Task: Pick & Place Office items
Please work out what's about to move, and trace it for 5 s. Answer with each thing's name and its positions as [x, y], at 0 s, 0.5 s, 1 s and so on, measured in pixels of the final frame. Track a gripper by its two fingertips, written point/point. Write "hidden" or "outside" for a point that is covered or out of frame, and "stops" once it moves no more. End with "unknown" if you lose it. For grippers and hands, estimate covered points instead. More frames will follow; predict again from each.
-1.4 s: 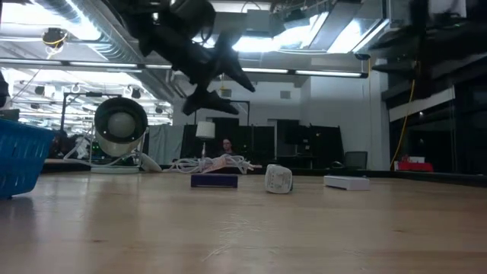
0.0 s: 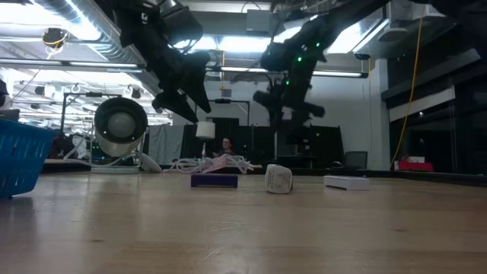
small pinkish-white item: hidden hidden hidden hidden hidden hidden hidden hidden hidden [252, 126] [251, 91]
robot's left gripper: [197, 122]/[209, 113] [196, 123]/[207, 113] [200, 121]/[211, 111] [202, 119]/[213, 108] [202, 119]/[213, 108] [202, 119]/[213, 108] [202, 119]/[213, 108] [202, 119]/[213, 108] [202, 119]/[213, 108] [210, 113]/[220, 102] [221, 95]/[226, 89]
robot's right gripper: [270, 135]/[285, 138] [273, 152]/[288, 154] [270, 152]/[284, 156] [269, 170]/[285, 174] [261, 160]/[276, 164] [262, 163]/[275, 167] [268, 166]/[281, 169] [269, 171]/[282, 175] [271, 172]/[279, 174] [254, 144]/[262, 148] [247, 83]/[251, 92]

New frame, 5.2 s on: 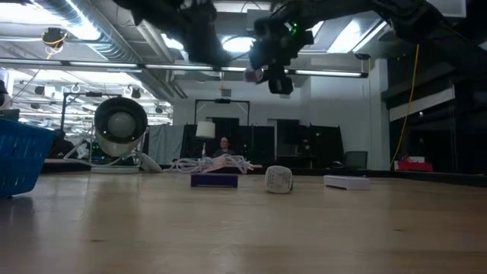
small pinkish-white item: [254, 75] [248, 49] [241, 22] [237, 8] hidden hidden hidden [196, 48] [113, 96] [33, 66] hidden
robot's left gripper: [228, 68]/[232, 62] [225, 54]/[220, 56] [228, 15]/[224, 14] [235, 3]/outside outside outside [233, 4]/outside [196, 73]/[194, 72] [123, 115]/[121, 108] [8, 75]/[1, 54] outside
robot's right gripper: [255, 71]/[257, 81] [248, 29]/[247, 42] [246, 7]/[243, 21] outside/[238, 4] outside/[231, 1] outside outside/[228, 29] [246, 74]/[254, 93] [249, 82]/[257, 98] [248, 84]/[255, 98] [246, 83]/[252, 97]

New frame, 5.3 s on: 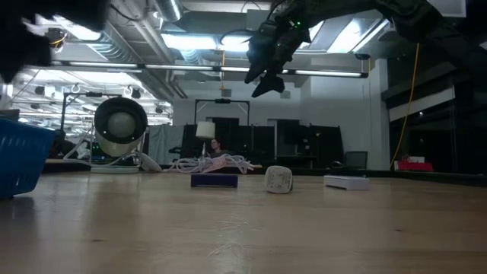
robot's left gripper: [5, 81]/outside [168, 113]/[175, 106] [199, 98]/[207, 92] [195, 100]/[202, 94] [187, 112]/[192, 105] [195, 105]/[197, 95] [208, 89]/[202, 78] [235, 125]/[245, 113] [240, 140]/[259, 133] [248, 138]/[271, 129] [259, 155]/[292, 138]
robot's right gripper: [245, 83]/[252, 97] [240, 70]/[246, 89] [274, 73]/[285, 87] [268, 68]/[289, 76] [280, 110]/[312, 118] [236, 75]/[273, 93] outside/[324, 3] outside outside outside outside

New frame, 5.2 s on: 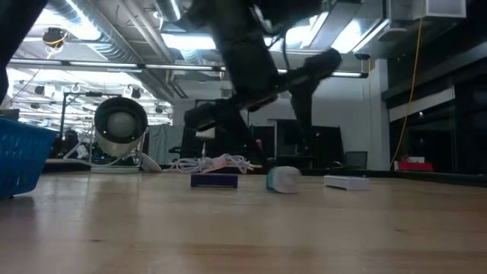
white charger plug: [285, 180] [287, 180] [288, 180] [286, 180] [282, 180] [278, 180] [287, 114] [298, 49] hidden hidden hidden
robot's left gripper: [271, 169]/[308, 153] [276, 179]/[313, 171] [261, 182]/[302, 177] [262, 181]/[298, 176] [258, 197]/[297, 194] [262, 200]/[283, 198] [311, 122]/[329, 114] [250, 62]/[270, 50] [94, 63]/[120, 49] outside outside

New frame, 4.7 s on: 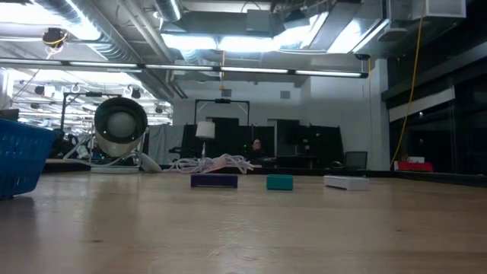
robot's left gripper: outside outside [141, 29]/[170, 6] outside [247, 7]/outside [275, 91]/[294, 79] [261, 96]/[277, 86] [176, 76]/[186, 63] [164, 81]/[175, 68] [164, 84]/[174, 71] [170, 81]/[175, 66]
robot's right gripper: outside outside outside outside outside [347, 86]/[360, 96] [355, 140]/[373, 146] [339, 145]/[363, 155] [308, 147]/[335, 158] [323, 159]/[353, 164] [326, 163]/[361, 167]

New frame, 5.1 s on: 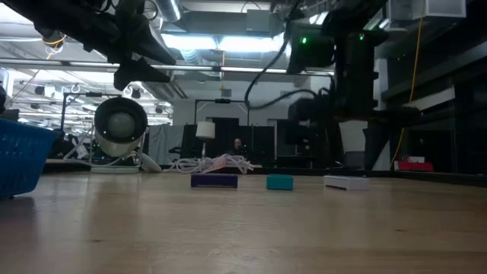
flat white box: [347, 183] [347, 183] [330, 172] [312, 161] hidden hidden hidden hidden hidden hidden hidden
robot's right gripper: [329, 170]/[364, 173] [330, 185]/[365, 187] [334, 196]/[364, 196] [328, 189]/[348, 190] [226, 49]/[240, 63] outside outside outside outside [302, 67]/[338, 88] [307, 119]/[321, 125]

